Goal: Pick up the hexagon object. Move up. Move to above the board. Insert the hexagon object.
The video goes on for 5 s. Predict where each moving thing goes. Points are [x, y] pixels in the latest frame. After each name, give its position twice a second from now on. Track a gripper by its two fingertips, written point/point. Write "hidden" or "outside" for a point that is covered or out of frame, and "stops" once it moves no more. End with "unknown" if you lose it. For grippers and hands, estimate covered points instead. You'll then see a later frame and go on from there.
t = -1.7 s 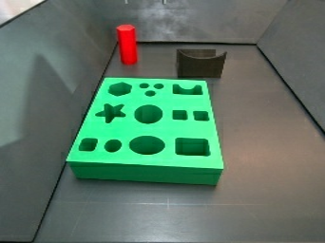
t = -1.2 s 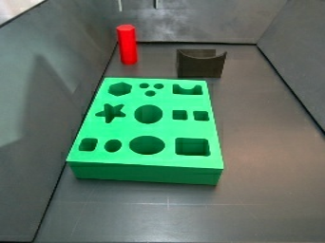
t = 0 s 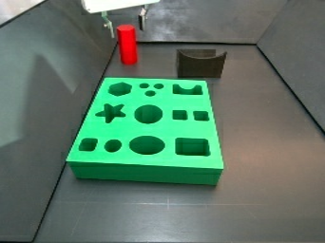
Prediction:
red hexagonal prism: [127, 45] [127, 44] [127, 44] [126, 43] [126, 38] [125, 27] [124, 15] [124, 7] [125, 3] [128, 2] [133, 1]
gripper: [141, 31]/[115, 37] [140, 37]/[115, 44] [133, 38]/[122, 41] [132, 38]/[121, 41] [131, 33]/[120, 36] [130, 20]/[118, 23] [130, 6]/[118, 9] outside outside outside outside

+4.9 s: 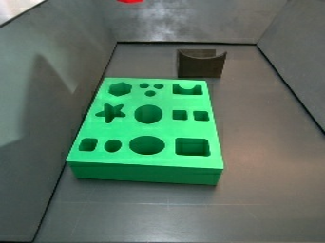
red hexagonal prism: [130, 1] [144, 0] [148, 3] [151, 8] [145, 21] [139, 35] [130, 49] [123, 56] [120, 61] [116, 65] [115, 67]
gripper: outside outside outside outside [161, 5]/[137, 4] [154, 29]/[132, 28] [142, 45]/[122, 44] [135, 51]/[116, 50] [131, 56]/[112, 56] [128, 59]/[109, 59] [127, 61]/[108, 61]

